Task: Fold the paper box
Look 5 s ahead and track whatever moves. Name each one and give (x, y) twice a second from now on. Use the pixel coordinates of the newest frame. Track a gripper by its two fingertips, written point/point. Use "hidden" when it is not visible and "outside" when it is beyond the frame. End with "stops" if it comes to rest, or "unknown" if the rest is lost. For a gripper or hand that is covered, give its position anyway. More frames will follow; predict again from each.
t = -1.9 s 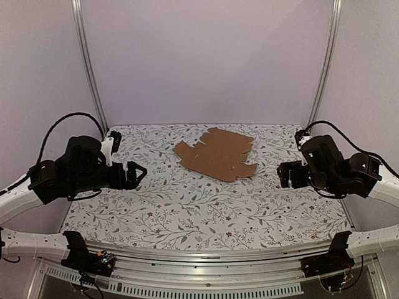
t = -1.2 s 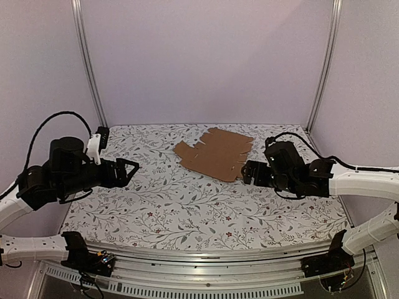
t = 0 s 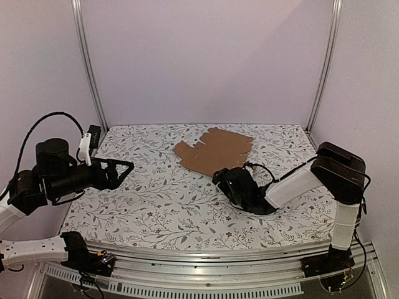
flat brown cardboard box blank: (218, 154) (218, 154) (218, 154) (218, 154) (214, 156) (205, 165) (200, 170) (205, 176) (201, 186) (199, 190) (198, 191)
robot's left gripper: (115, 164)/(134, 166) (116, 164)/(134, 167) (117, 164)/(136, 168) (118, 165)/(137, 169) (118, 165)/(137, 169) (111, 146)/(130, 148) (124, 129)/(144, 135) (156, 118)/(168, 138) (175, 120)/(175, 149) (193, 138)/(191, 152) (196, 148)/(196, 149)
robot's right gripper: (216, 173)/(229, 187) (221, 171)/(230, 184) (225, 170)/(231, 180) (228, 171)/(232, 177) (229, 174)/(229, 174) (228, 181)/(228, 181) (230, 161)/(230, 161) (246, 165)/(246, 165) (233, 167)/(233, 167) (226, 167)/(226, 167) (227, 167)/(227, 167)

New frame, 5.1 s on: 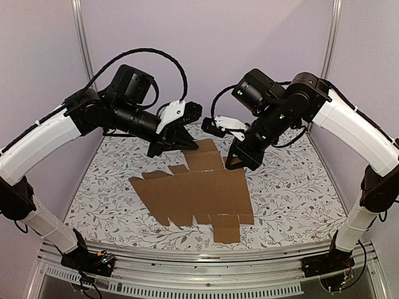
flat brown cardboard box blank: (198, 191) (198, 187) (199, 177) (199, 175) (195, 197) (187, 204) stops
robot's left gripper: (197, 147)/(197, 147) (188, 145)/(188, 145) (168, 119)/(168, 119) (150, 138)/(150, 138) (155, 160)/(155, 160) (148, 168)/(148, 168) (146, 170)/(146, 170) stops
robot's right gripper: (227, 168)/(227, 168) (239, 173)/(247, 155) (253, 161)/(262, 135) (249, 151)/(258, 124) (226, 174)/(232, 148) (208, 178)/(210, 155) (201, 165)/(204, 147) (201, 172)/(202, 163) (202, 172)/(203, 165) (205, 165)/(205, 160) (205, 165)/(205, 163)

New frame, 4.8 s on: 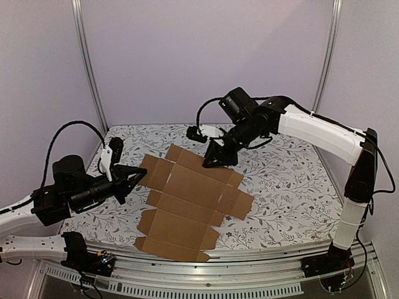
flat brown cardboard box blank: (188, 203) (188, 204) (193, 205) (196, 196) (203, 159) (201, 165) (203, 165) (206, 155) (206, 153) (210, 149) (211, 148)
robot's left gripper: (146, 171)/(146, 171) (144, 170)/(147, 173) (129, 166)/(141, 171) (139, 134)/(150, 139) (150, 111)/(160, 113) (168, 101)/(168, 101) (175, 120)/(175, 120) (182, 128)/(182, 128) (183, 125)/(183, 125) (185, 125)/(185, 125) (193, 127)/(193, 127)
robot's right gripper: (205, 166)/(205, 162) (205, 167)/(205, 167) (208, 167)/(208, 167) (209, 162)/(209, 162) (219, 139)/(219, 139) (217, 149)/(217, 149) (219, 144)/(219, 144) (219, 135)/(219, 135) (217, 133)/(217, 133) (217, 133)/(217, 133) (214, 140)/(214, 140)

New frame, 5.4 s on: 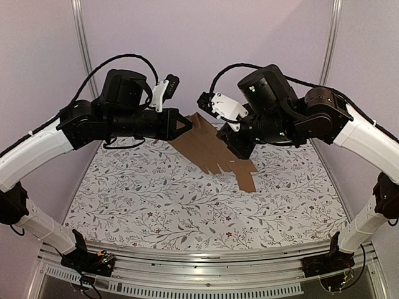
flat brown cardboard box blank: (211, 148) (208, 160) (205, 172) (201, 185) (199, 190) (196, 196) (201, 205) (208, 214) (207, 215) (206, 217) (203, 218)
robot's left gripper: (191, 126)/(191, 126) (154, 116)/(157, 116) (129, 148)/(133, 149) (147, 157)/(147, 157) (161, 178)/(161, 178) (164, 179)/(164, 179) (176, 198)/(176, 198) (179, 199)/(179, 199) (170, 199)/(170, 199) (164, 202)/(164, 202) (161, 203)/(161, 203)
robot's right gripper: (218, 137)/(218, 137) (222, 148)/(222, 148) (226, 155)/(226, 155) (232, 163)/(232, 163) (227, 166)/(227, 166) (224, 163)/(224, 163) (218, 171)/(218, 171) (218, 172)/(218, 172) (212, 174)/(212, 174) (207, 179)/(207, 179) (202, 183)/(202, 183)

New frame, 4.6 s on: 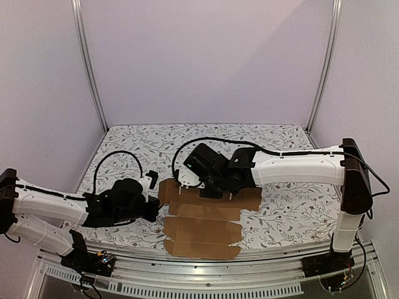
flat brown cardboard box blank: (206, 217) (203, 221) (207, 231) (206, 228) (206, 224) (209, 223) (212, 227) (214, 231) (215, 230) (216, 230) (218, 229)
robot's left gripper: (163, 203)/(163, 203) (159, 202)/(159, 202) (149, 202)/(150, 202) (151, 206)/(151, 206) (160, 214)/(160, 214) (170, 212)/(170, 212) (176, 216)/(176, 216) (179, 219)/(179, 219) (180, 224)/(186, 229) (181, 219)/(189, 226) (185, 213)/(195, 220)
robot's right gripper: (205, 180)/(205, 180) (202, 184)/(202, 184) (204, 199)/(204, 199) (204, 200)/(204, 200) (201, 195)/(201, 195) (201, 196)/(201, 196) (202, 198)/(202, 198) (205, 205)/(205, 205) (207, 205)/(207, 205) (209, 206)/(209, 206) (212, 207)/(212, 207)

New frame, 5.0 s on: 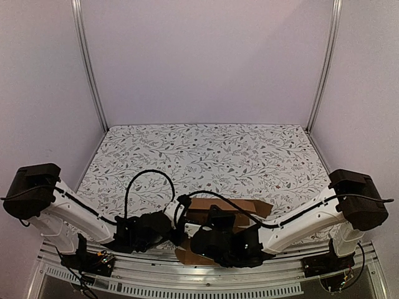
flat brown cardboard box blank: (218, 229) (221, 228) (224, 226) (224, 224) (224, 224) (224, 224) (224, 224) (222, 224) (219, 218) (221, 217) (226, 216)
robot's left gripper: (185, 213)/(195, 221) (188, 208)/(197, 214) (193, 206)/(197, 208) (198, 202)/(202, 205) (181, 180)/(192, 188) (175, 192)/(188, 201) (168, 189)/(182, 199) (167, 191)/(181, 201) (165, 191)/(179, 201) (154, 187)/(170, 197) (145, 180)/(158, 187)
robot's right gripper: (212, 207)/(212, 207) (218, 206)/(218, 206) (217, 211)/(219, 204) (215, 204)/(222, 191) (236, 177)/(252, 160) (246, 184)/(259, 178) (245, 196)/(255, 194) (247, 200)/(251, 199) (248, 197)/(248, 197) (243, 190)/(243, 190) (239, 183)/(239, 183)

